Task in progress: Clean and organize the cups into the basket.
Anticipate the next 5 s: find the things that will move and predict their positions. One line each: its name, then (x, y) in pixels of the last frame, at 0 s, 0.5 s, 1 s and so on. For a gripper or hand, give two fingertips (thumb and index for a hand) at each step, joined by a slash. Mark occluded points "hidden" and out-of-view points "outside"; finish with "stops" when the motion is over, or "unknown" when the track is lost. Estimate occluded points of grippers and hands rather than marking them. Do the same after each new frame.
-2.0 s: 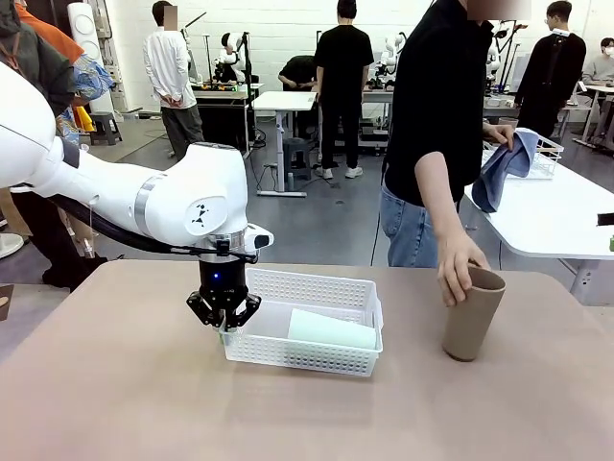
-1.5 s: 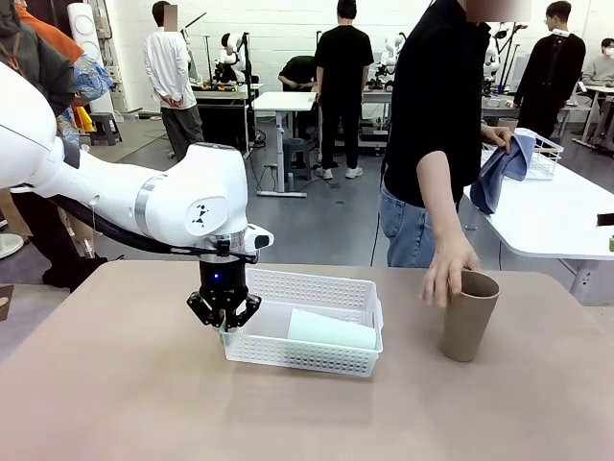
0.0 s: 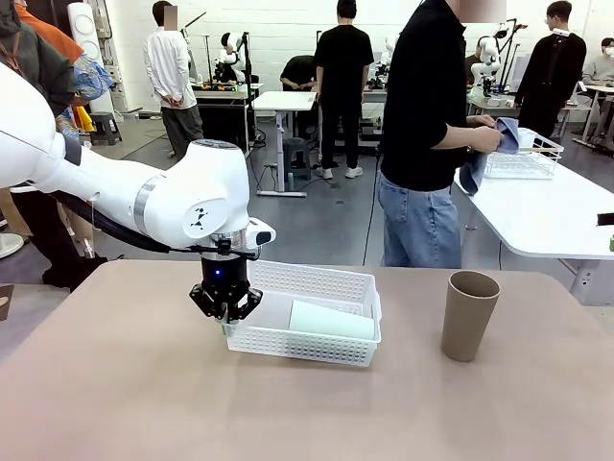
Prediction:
blue cloth: (487, 154) (493, 157) (493, 161) (508, 173) (511, 169) (509, 170) (515, 159) (527, 139) (526, 133) (522, 133) (516, 134)
hand on the left: (501, 134)/(503, 141) (521, 129)/(517, 145) (526, 133)/(524, 146) (549, 143)/(545, 153) (544, 132)/(542, 142) (537, 131)/(530, 139) (529, 125)/(526, 134) (520, 114)/(529, 122) (512, 113)/(525, 120) (507, 114)/(520, 117) (503, 111)/(516, 105)
hand on the right: (490, 125)/(496, 128) (495, 123)/(502, 126) (496, 125)/(505, 128) (515, 128)/(525, 129) (504, 119)/(512, 121) (499, 119)/(508, 121) (511, 113)/(523, 117) (530, 99)/(545, 106) (508, 104)/(522, 101) (492, 109)/(506, 103) (489, 112)/(502, 108)
robot's right gripper: (596, 221)/(608, 243) (596, 221)/(608, 243) (584, 267)/(599, 295) (548, 309)/(562, 341) (531, 317)/(545, 349) (532, 317)/(545, 349) (518, 320)/(530, 352) (491, 324)/(499, 352) (471, 327)/(480, 356) (461, 329)/(470, 358) (447, 326)/(453, 350)

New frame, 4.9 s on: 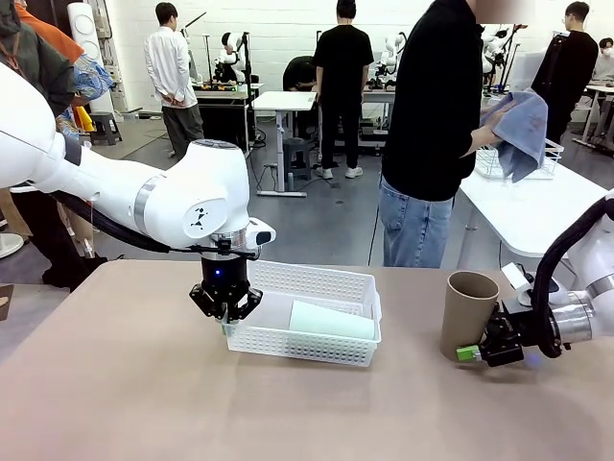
brown cup: (467, 316) (469, 300) (470, 285) (472, 269) (475, 260) (433, 254) (374, 255) (375, 268) (375, 276) (377, 275) (372, 280)
blue cloth: (516, 134) (516, 138) (516, 142) (516, 146) (519, 144) (509, 147) hidden hidden hidden hidden hidden
hand on the left: (503, 111)/(516, 104) (507, 111)/(517, 108) (510, 111)/(518, 113) (514, 111)/(519, 117) (527, 115)/(536, 120) (520, 113)/(530, 118) outside outside outside outside outside
robot's right gripper: (450, 326)/(458, 353) (444, 331)/(446, 341) (446, 323)/(452, 346) (445, 285)/(451, 310) (449, 274)/(454, 299) (442, 273)/(448, 299) (375, 272)/(377, 295) (373, 281)/(379, 306) (394, 280)/(405, 307) stops

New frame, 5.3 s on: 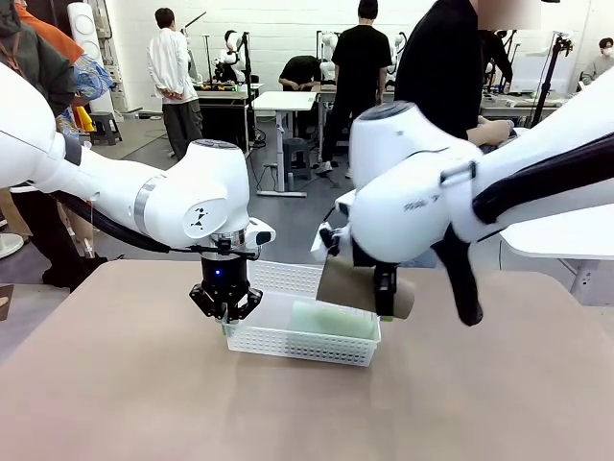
brown cup: (364, 287) (334, 284) (327, 279) (329, 282) (335, 292) (333, 297) (332, 303) stops
blue cloth: (501, 149) hidden hidden hidden hidden hidden hidden hidden (508, 152) (509, 156) (509, 160)
hand on the left: (508, 122)/(511, 130) outside outside outside outside outside outside outside (512, 109)/(523, 114) (525, 124)/(535, 135) (537, 140)/(547, 156)
hand on the right: outside outside outside outside outside outside outside outside (516, 106)/(529, 104) (519, 114)/(530, 111) (521, 123)/(531, 119)
robot's right gripper: (388, 291)/(384, 319) (363, 289)/(355, 314) (352, 283)/(344, 306) (351, 289)/(345, 311) (356, 298)/(351, 320) (354, 295)/(350, 322) (352, 292)/(348, 320) (368, 233)/(364, 264) (460, 207)/(461, 233) (509, 248)/(519, 270) (544, 257)/(555, 276)

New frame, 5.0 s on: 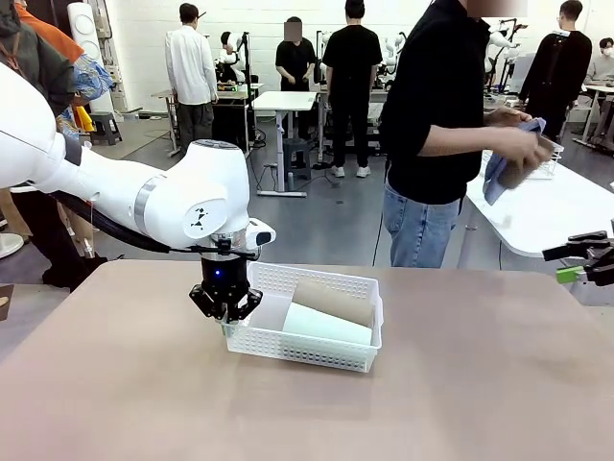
brown cup: (525, 161) (490, 274) (475, 314) stops
blue cloth: (509, 160) (507, 169) (503, 170) (499, 165) (486, 156) (470, 155) (469, 154) (475, 160) (489, 175) (499, 177) (521, 163)
hand on the left: (537, 140)/(547, 156) (505, 235)/(492, 244) (485, 269)/(482, 287) (506, 215)/(487, 221) (513, 133)/(517, 144) (498, 116)/(497, 124) (491, 119)/(493, 128) (497, 123)/(499, 132) (520, 127)/(520, 139) (536, 124)/(544, 143) (560, 138)/(560, 154)
hand on the right: (521, 123)/(531, 119) (523, 131)/(533, 128) (519, 132)/(529, 129) (511, 126)/(521, 123) (494, 116)/(503, 112) (478, 112)/(485, 109) outside outside (496, 129)/(506, 124) (503, 128)/(514, 123) (520, 116)/(531, 112)
robot's right gripper: (544, 257)/(555, 276) (543, 257)/(554, 276) (542, 257)/(554, 276) (542, 257)/(554, 276) (542, 257)/(554, 276) (542, 258)/(553, 277) (525, 294)/(536, 314) (510, 316)/(521, 337) (511, 316)/(522, 337) (496, 316)/(509, 340) (485, 315)/(496, 340)

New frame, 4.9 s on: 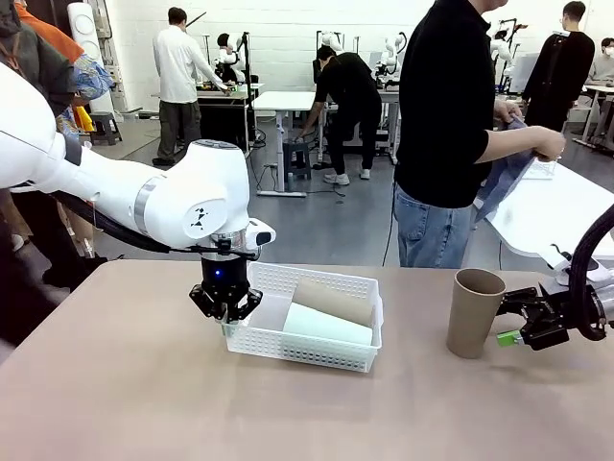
brown cup: (475, 314) (474, 314) (473, 314) (471, 314) (469, 307) (463, 273) (463, 260) (463, 246) (432, 252) (378, 273) (357, 286)
blue cloth: (505, 169) (587, 140) (552, 206) (541, 206) (533, 206) (537, 206) (541, 207) (545, 208) (547, 209) (551, 211) (561, 212)
hand on the left: (560, 138)/(560, 154) outside (555, 193)/(555, 206) (565, 205)/(571, 214) (571, 214)/(583, 220) (570, 210)/(579, 217) (551, 201)/(562, 207) (533, 191)/(544, 197) (527, 189)/(538, 195) outside (542, 190)/(554, 200)
hand on the right: (510, 121)/(522, 118) (560, 95)/(569, 89) (507, 158)/(512, 159) outside outside outside outside (504, 162)/(509, 160) outside outside (512, 185)/(525, 182)
robot's right gripper: (486, 315)/(497, 340) (475, 320)/(487, 345) (464, 320)/(474, 344) (450, 323)/(456, 338) (449, 324)/(455, 339) (445, 287)/(454, 306) (444, 255)/(451, 272) (444, 256)/(451, 273) (426, 263)/(435, 284) (373, 293)/(380, 315) (366, 300)/(374, 318)

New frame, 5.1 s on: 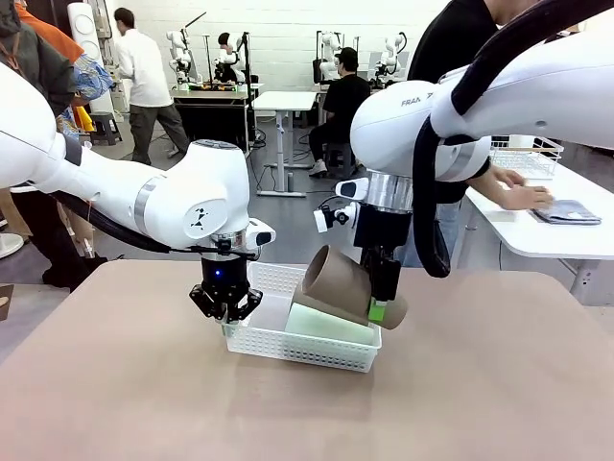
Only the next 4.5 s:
brown cup: (353, 289) (345, 293) (338, 300) (338, 300) (339, 300) (338, 298) stops
hand on the left: (542, 190)/(554, 200) (448, 253)/(459, 258) (453, 241)/(463, 244) (464, 251)/(477, 255) (474, 261)/(490, 266) (475, 264)/(490, 269) (469, 262)/(482, 267) (463, 260)/(474, 266) stops
robot's right gripper: (366, 301)/(373, 319) (358, 304)/(364, 321) (351, 309)/(355, 325) (353, 308)/(357, 325) (352, 305)/(357, 324) (354, 292)/(359, 312) (398, 225)/(410, 249) (507, 225)/(540, 255) (521, 246)/(549, 275) (521, 245)/(551, 273)

